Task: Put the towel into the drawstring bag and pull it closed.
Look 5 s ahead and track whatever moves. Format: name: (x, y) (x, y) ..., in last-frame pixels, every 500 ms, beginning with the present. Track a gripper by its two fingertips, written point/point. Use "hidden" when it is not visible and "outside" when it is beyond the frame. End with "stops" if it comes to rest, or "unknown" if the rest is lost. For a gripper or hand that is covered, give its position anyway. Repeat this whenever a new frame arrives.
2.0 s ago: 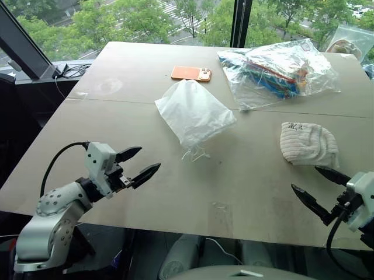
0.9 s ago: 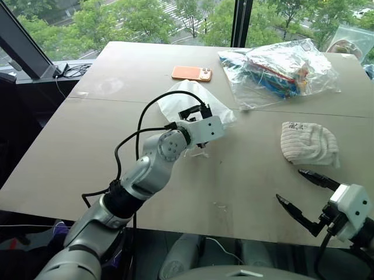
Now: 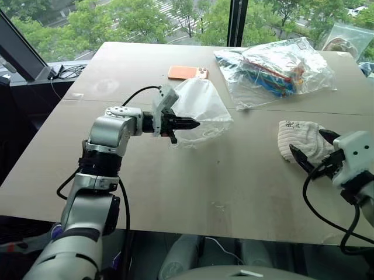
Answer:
white drawstring bag: (198, 111) (201, 109) (205, 107) (205, 108) (207, 108) (205, 103) (193, 86) (188, 80) (200, 97) (186, 108) (188, 116)
cream ribbed towel: (306, 142) (305, 141) (303, 140) (303, 139) (241, 127) (226, 132) (218, 119) (211, 111) (202, 105) (192, 116) (193, 124)
left gripper: (198, 122)/(200, 124) (203, 115)/(205, 116) (208, 108)/(211, 109) (208, 109)/(210, 111) (219, 106)/(221, 107) (224, 107)/(226, 108) (218, 127)/(220, 129) (212, 137)/(214, 138) (212, 120)/(213, 121) (217, 124)/(219, 125) (195, 111)/(197, 113)
right gripper: (289, 145)/(319, 130) (293, 145)/(312, 135) (296, 145)/(305, 139) (297, 143)/(300, 141) (244, 130)/(247, 128) (231, 136)/(234, 134) (224, 127)/(226, 124) (217, 119)/(219, 116) (207, 117)/(210, 114) (202, 132)/(210, 119) (214, 141)/(234, 128)

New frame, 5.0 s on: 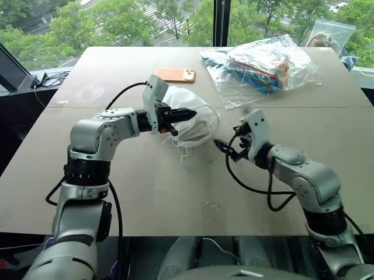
white drawstring bag: (188, 116) (186, 116) (186, 116) (191, 116) (192, 116) (191, 116) (191, 115) (191, 115) (190, 115) (189, 114) (203, 114)
cream ribbed towel: (193, 124) (190, 124) (190, 124) (193, 123) (193, 123) (193, 123) (193, 123) (193, 123) (193, 123) (192, 123) (203, 121)
left gripper: (195, 111)/(197, 113) (197, 116)/(199, 118) (196, 119)/(199, 120) (198, 119)/(200, 120) (199, 119)/(201, 120) (200, 118)/(202, 120) (198, 122)/(200, 123) (198, 122)/(200, 123) (197, 123)/(200, 124) (196, 125)/(199, 127) (188, 128)/(190, 129)
right gripper: (214, 141)/(234, 128) (205, 129)/(223, 117) (211, 122)/(219, 117) (221, 122)/(225, 119) (215, 131)/(230, 129) (217, 135)/(222, 134) (210, 131)/(222, 129) (211, 133)/(225, 131) (215, 135)/(227, 132) (221, 134)/(223, 132) (252, 138)/(255, 136)

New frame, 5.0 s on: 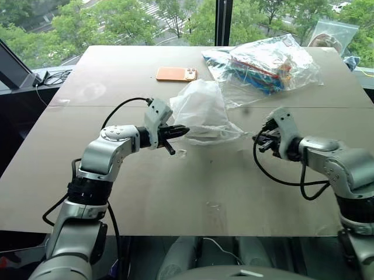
white drawstring bag: (203, 114) (207, 116) (205, 117) (205, 117) (204, 117) (205, 117) (209, 121) (212, 122) (215, 122) (220, 104) (224, 86)
cream ribbed towel: (203, 121) (207, 123) (205, 124) (205, 124) (205, 124) (205, 124) (210, 127) (213, 128) (216, 128) hidden hidden
left gripper: (188, 128)/(190, 129) (193, 124)/(195, 125) (191, 124)/(193, 125) (190, 125)/(193, 127) (189, 126)/(192, 128) (188, 124)/(191, 126) (158, 124)/(165, 130) (166, 143)/(174, 149) (185, 148)/(194, 155) (170, 107)/(176, 112) (155, 66)/(159, 69)
right gripper: (252, 138)/(255, 136) (245, 149)/(249, 142) (233, 154)/(244, 146) (230, 151)/(239, 145) (228, 150)/(237, 145) (238, 143)/(241, 141) (239, 142)/(241, 141) (237, 142)/(239, 141) (236, 142)/(238, 140) (260, 120)/(262, 118) (284, 98)/(286, 96)

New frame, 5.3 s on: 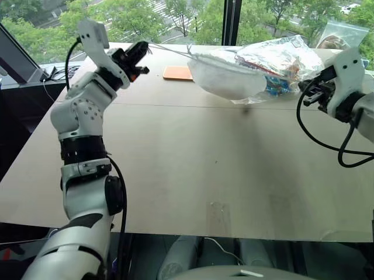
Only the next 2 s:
white drawstring bag: (227, 76) (227, 70) (224, 76) (225, 94) (229, 112)
left gripper: (146, 41)/(148, 43) (130, 37)/(133, 38) (120, 49)/(123, 50) (130, 74)/(133, 76) (140, 128)/(153, 135)
right gripper: (298, 85)/(300, 83) (337, 62)/(339, 59) (356, 70)/(358, 67) (347, 100)/(350, 98) (324, 162)/(343, 151)

